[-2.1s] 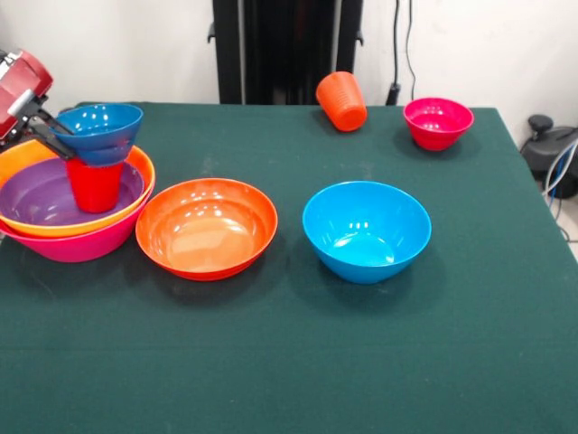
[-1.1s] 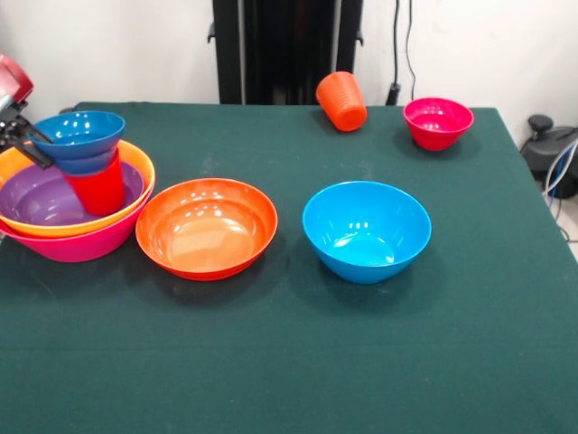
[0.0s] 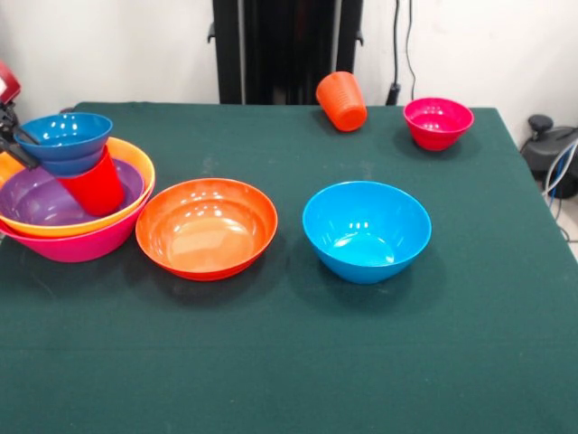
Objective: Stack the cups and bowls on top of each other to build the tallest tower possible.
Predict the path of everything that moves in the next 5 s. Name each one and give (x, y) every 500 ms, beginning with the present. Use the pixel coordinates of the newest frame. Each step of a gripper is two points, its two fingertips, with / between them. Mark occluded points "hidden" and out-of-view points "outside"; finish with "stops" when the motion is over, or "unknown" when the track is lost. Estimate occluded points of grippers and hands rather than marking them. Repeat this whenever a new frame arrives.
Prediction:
small dark blue bowl: (65, 143) (58, 137) (62, 129) (69, 127) (76, 127) (79, 128) (87, 126) (88, 124) (88, 123) (94, 123) (107, 126)
red cup: (93, 180) (90, 176) (92, 174) (91, 173) (92, 173) (93, 173) (94, 170) (94, 168) (95, 166) (98, 166) (106, 169)
gripper: (47, 157)/(47, 157) (39, 151)/(39, 151) (43, 144)/(43, 144) (50, 140)/(50, 140) (58, 141)/(58, 141) (63, 143)/(63, 143) (76, 131)/(55, 156) (76, 131)/(55, 155) (80, 125)/(59, 149) (104, 120)/(83, 144) (125, 125)/(104, 148)

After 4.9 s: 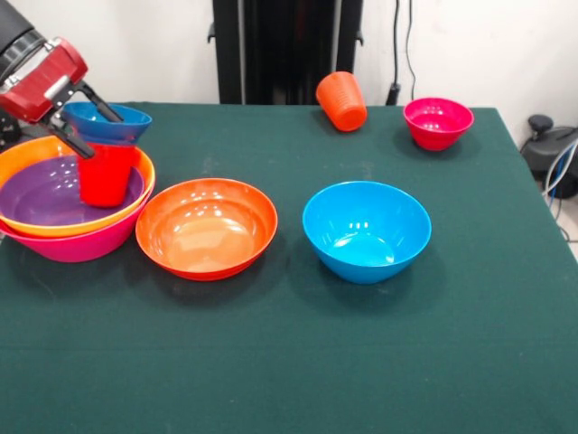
red cup: (106, 169) (106, 169) (106, 169) (104, 169) (97, 167) (94, 166) (96, 166) stops
gripper: (122, 124)/(101, 147) (132, 123)/(111, 146) (125, 121)/(103, 144) (114, 126)/(91, 150) (91, 136)/(66, 159) (75, 140)/(49, 164) (73, 140)/(47, 164) (66, 134)/(39, 158) (75, 124)/(50, 147) (82, 118)/(57, 140) (78, 123)/(53, 145)

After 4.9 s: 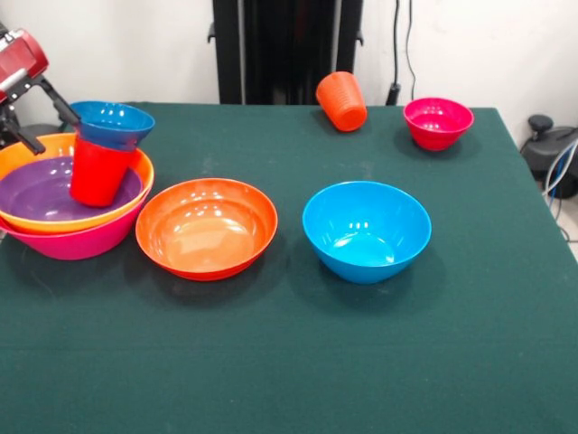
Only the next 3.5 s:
small dark blue bowl: (109, 127) (111, 126) (107, 126) (109, 127) (115, 131) (124, 141) (128, 147) (128, 147)
gripper: (78, 122)/(53, 144) (81, 122)/(55, 143) (68, 111)/(42, 131) (68, 106)/(42, 126) (73, 111)/(47, 131) (87, 119)/(63, 139) (97, 120)/(74, 140) (67, 103)/(40, 122)

